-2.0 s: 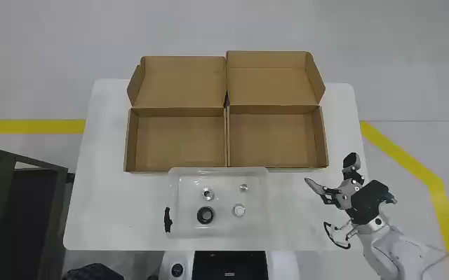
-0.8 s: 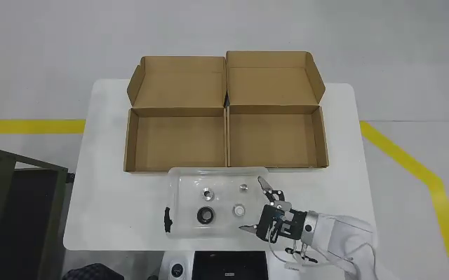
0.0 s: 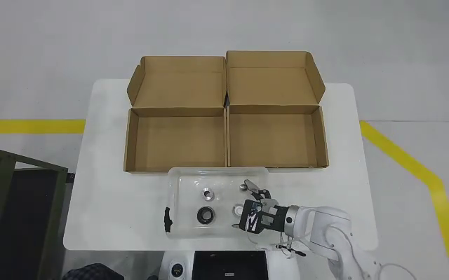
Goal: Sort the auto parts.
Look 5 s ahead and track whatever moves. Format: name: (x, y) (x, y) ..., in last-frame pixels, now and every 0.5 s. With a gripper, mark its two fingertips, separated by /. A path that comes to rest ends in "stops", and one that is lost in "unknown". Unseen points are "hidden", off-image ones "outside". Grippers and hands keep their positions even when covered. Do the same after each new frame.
white plastic bottle: (239, 210) (239, 210) (238, 208) (245, 194) (285, 159) (294, 150) (273, 134) (256, 127) (250, 129) stops
robot's right gripper: (233, 228)/(245, 182) (233, 220)/(239, 195) (229, 216)/(232, 201) (234, 199)/(239, 184) (282, 158)/(287, 147) (288, 151)/(293, 141) (265, 135)/(275, 127) (247, 125)/(257, 117) (244, 125)/(253, 118) (235, 134)/(255, 117) (236, 152)/(268, 117)

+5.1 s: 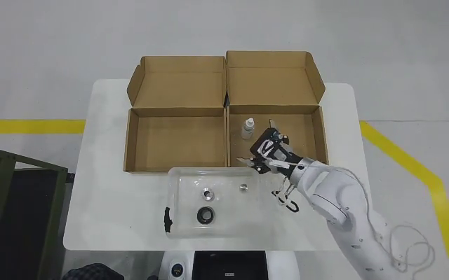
small vial with silver cap: (243, 188) hidden (243, 188) (243, 188) (243, 188) (235, 188) (227, 188) (234, 181) (245, 173) (256, 164) (256, 158)
robot's right gripper: (237, 161)/(268, 124) (229, 214)/(248, 166) (232, 217)/(248, 172) (232, 208)/(246, 173) (235, 198)/(245, 175) (237, 189)/(239, 185) (225, 188)/(228, 183) (217, 188)/(220, 182) (239, 169)/(241, 164) (255, 163)/(256, 157) (252, 161)/(254, 156)

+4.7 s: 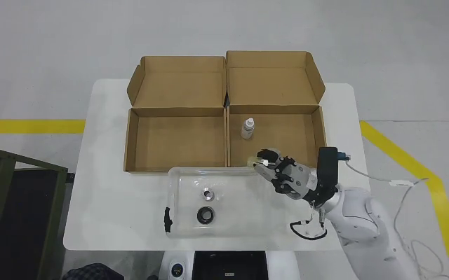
small vial with silver cap: (258, 162) (254, 156) (261, 146) (265, 139) hidden hidden (266, 139) stops
robot's right gripper: (255, 161)/(257, 156) (250, 156)/(253, 151) (258, 141)/(262, 137) (260, 137)/(263, 134) (261, 137)/(265, 134) (255, 140)/(268, 127) (247, 159)/(262, 139) (219, 194)/(228, 170) (208, 202)/(214, 178) (208, 199)/(214, 177) (206, 204)/(211, 182)

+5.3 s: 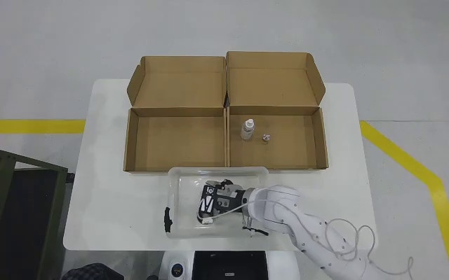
silver metal bushing: hidden hidden hidden (211, 182) (228, 165) (233, 157) (229, 155) (218, 148) (208, 138) (200, 128) hidden
robot's right gripper: (205, 203)/(210, 182) (203, 203)/(206, 185) (198, 201)/(200, 189) (203, 189)/(207, 175) (222, 168)/(227, 154) (224, 162)/(230, 150) (224, 162)/(230, 150) (216, 157)/(223, 145) (195, 142)/(202, 131) (194, 128)/(201, 118) (195, 131)/(202, 123)

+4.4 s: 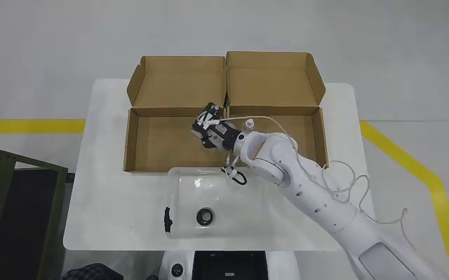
robot's right gripper: (193, 130)/(200, 120) (195, 130)/(202, 122) (196, 131)/(203, 124) (189, 131)/(202, 115) (176, 151)/(188, 128) (186, 191)/(194, 164) (206, 212)/(213, 180) (210, 221)/(215, 192) (211, 230)/(215, 199) (204, 229)/(208, 198) (199, 226)/(201, 197)

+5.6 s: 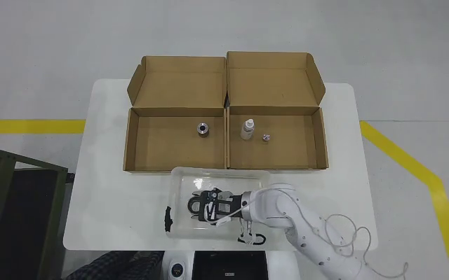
large dark metal sleeve: (197, 205) (206, 190) (236, 156) (246, 147) (243, 141) (220, 141) (208, 141) (203, 142) stops
robot's right gripper: (192, 217)/(194, 196) (199, 202)/(205, 180) (229, 165)/(237, 146) (244, 151)/(250, 135) (237, 147)/(244, 132) (210, 148)/(220, 132) (198, 147)/(209, 131) (196, 149)/(206, 134) (197, 149)/(207, 134) (197, 150)/(208, 134) (193, 150)/(207, 129)

